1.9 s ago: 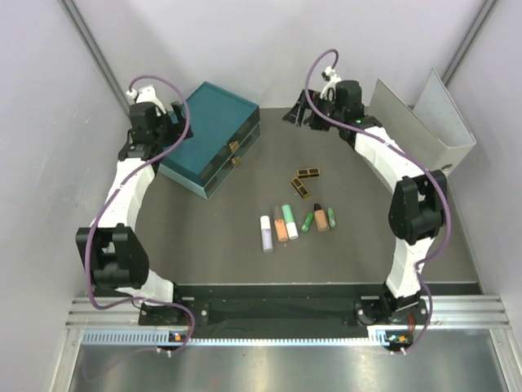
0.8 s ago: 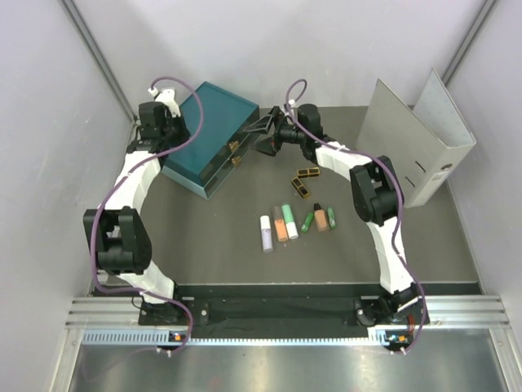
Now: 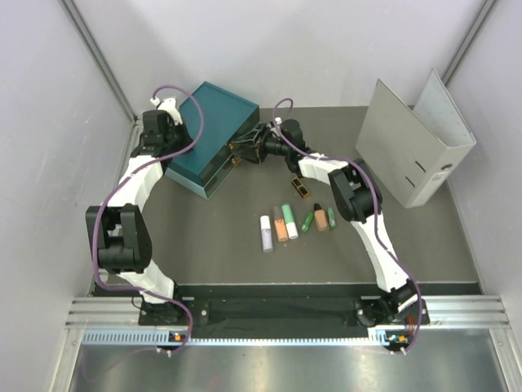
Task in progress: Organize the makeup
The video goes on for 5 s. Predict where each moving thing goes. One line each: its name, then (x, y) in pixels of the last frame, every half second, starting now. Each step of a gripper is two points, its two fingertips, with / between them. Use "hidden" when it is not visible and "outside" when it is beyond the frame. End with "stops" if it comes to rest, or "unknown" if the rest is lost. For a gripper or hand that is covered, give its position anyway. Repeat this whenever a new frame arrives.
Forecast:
upper clear drawer with gold knob: (217, 140) (217, 140) (217, 141) (228, 147) (238, 152) (243, 155) stops
robot's right gripper: (232, 143)/(234, 153) (231, 144)/(232, 149) (233, 144)/(235, 149) (245, 150)/(247, 155) (257, 158)/(259, 162) (260, 166)/(270, 182) (277, 173)/(294, 186) (311, 207)/(330, 208) (323, 216)/(339, 214) (315, 222)/(329, 217) (320, 224)/(325, 222)

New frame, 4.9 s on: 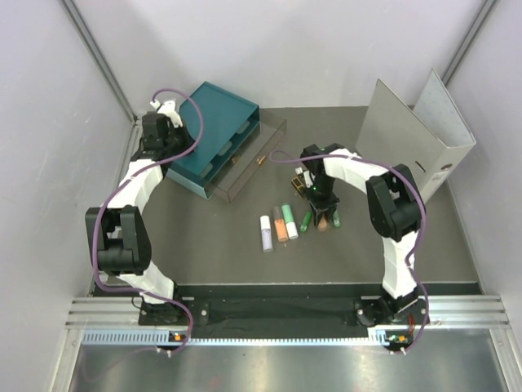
beige foundation bottle with black cap: (321, 218) (311, 199) (280, 168) (249, 141) (242, 142) (231, 153) (226, 158) stops
small green lip balm: (306, 221) (304, 221) (308, 222) (314, 224) stops
robot's right gripper: (321, 224)/(325, 223) (310, 210)/(317, 207) (276, 161)/(282, 160) (243, 144)/(248, 146) (239, 147)/(243, 150) (233, 147)/(241, 154) (241, 145)/(251, 151) (292, 199)/(306, 198) (299, 216)/(312, 213) (296, 212)/(307, 210) (295, 203)/(306, 201)

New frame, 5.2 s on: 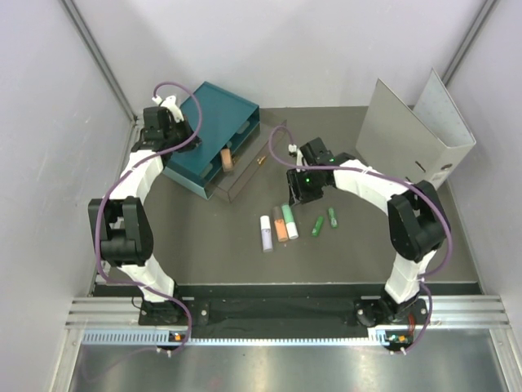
mint green tube with white cap: (290, 221) (289, 222) (290, 222) (289, 232) (266, 203) (231, 173) (235, 148) (245, 144) (239, 162) stops
robot's left gripper: (200, 140)/(200, 140) (202, 145)/(202, 145) (205, 153)/(205, 153) (206, 156)/(206, 156) (205, 158)/(205, 158) (204, 159)/(204, 159) (203, 161)/(203, 161) stops
robot's right gripper: (291, 205)/(301, 203) (282, 222)/(293, 219) (286, 228)/(296, 225) (289, 235)/(295, 232) (262, 205)/(269, 201) (227, 175)/(233, 174) (230, 151)/(235, 154) (241, 147)/(246, 150) (242, 136)/(251, 144) (259, 143)/(270, 148) (279, 224)/(293, 222)

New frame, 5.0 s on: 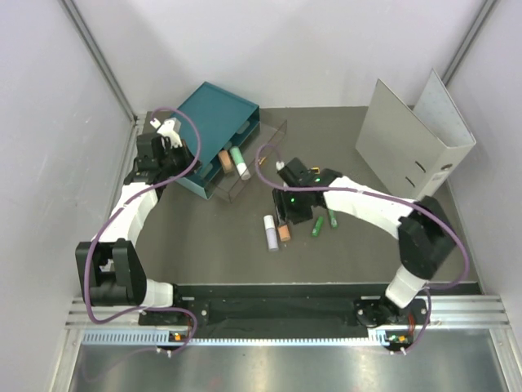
orange tube with gray cap: (282, 224) (285, 223) (283, 219) (271, 196) (254, 153) (250, 133) (252, 137) (259, 140) (268, 138) stops
robot's right gripper: (279, 225)/(293, 222) (281, 234)/(294, 230) (287, 231)/(292, 229) (261, 201)/(268, 199) (240, 158)/(246, 158) (242, 139)/(246, 143) (241, 136)/(248, 144) (246, 134)/(253, 142) (266, 193)/(279, 192) (275, 247)/(289, 243) (269, 247)/(281, 243)

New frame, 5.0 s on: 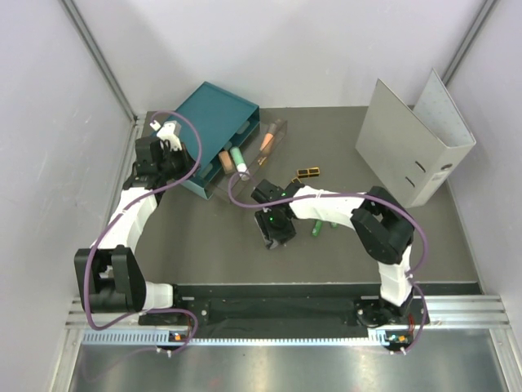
lavender bottle with white cap: (271, 233) (271, 232) (235, 202) (224, 160) (231, 136) (240, 131) (243, 139) (248, 143) (254, 144) stops
robot's right gripper: (269, 246)/(281, 243) (271, 245)/(278, 243) (243, 221)/(249, 218) (221, 177)/(226, 179) (223, 145)/(226, 150) (231, 138)/(233, 144) (232, 143)/(235, 150) (231, 136)/(234, 148) (248, 136)/(251, 143) (278, 161)/(280, 164) (275, 173)/(277, 175)

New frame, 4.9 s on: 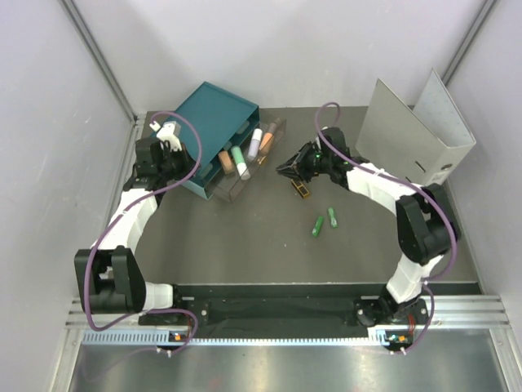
upper clear drawer with gold knob: (244, 155) (244, 155) (232, 149) (222, 143) (217, 140) stops
beige foundation bottle with black cap: (225, 159) (225, 159) (215, 155) hidden hidden hidden hidden hidden hidden hidden hidden
mint green tube with white cap: (240, 163) (240, 163) (228, 157) (217, 151) (210, 149) stops
orange tube with gray cap: (267, 137) (267, 137) (256, 133) hidden hidden hidden hidden hidden hidden hidden hidden
lavender bottle with white cap: (254, 144) (254, 144) (244, 138) hidden hidden hidden hidden hidden hidden hidden hidden
robot's right gripper: (277, 170)/(278, 172) (263, 168)/(265, 170) (254, 160)/(255, 162) (233, 154)/(234, 156) (234, 168)/(238, 172) (240, 175)/(245, 183) (237, 161)/(240, 170) (236, 160)/(239, 170) (236, 155)/(238, 164) stops

